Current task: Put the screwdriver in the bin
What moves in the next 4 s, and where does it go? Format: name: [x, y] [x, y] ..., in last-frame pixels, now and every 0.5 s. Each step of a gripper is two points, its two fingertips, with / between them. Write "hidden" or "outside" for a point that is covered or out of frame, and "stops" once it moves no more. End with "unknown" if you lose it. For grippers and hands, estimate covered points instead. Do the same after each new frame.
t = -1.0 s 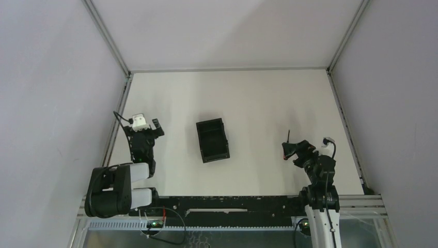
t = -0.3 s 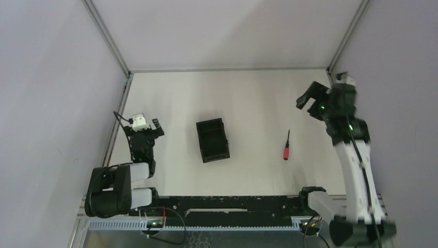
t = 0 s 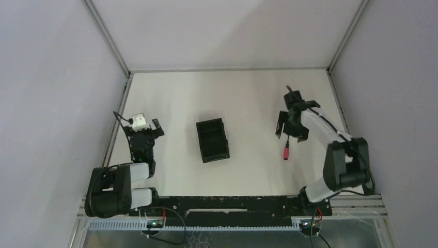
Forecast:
red-handled screwdriver: [287, 146] [287, 146] [295, 121] [236, 120] [213, 134] [212, 141] stops
right gripper: [278, 137]/[299, 141] [285, 148]/[290, 149] [291, 122]/[298, 123] [234, 123]/[240, 122] [212, 137]/[217, 134] [213, 142]/[219, 139] [227, 138]/[242, 136] [246, 136]/[269, 135] [275, 151]/[292, 158]

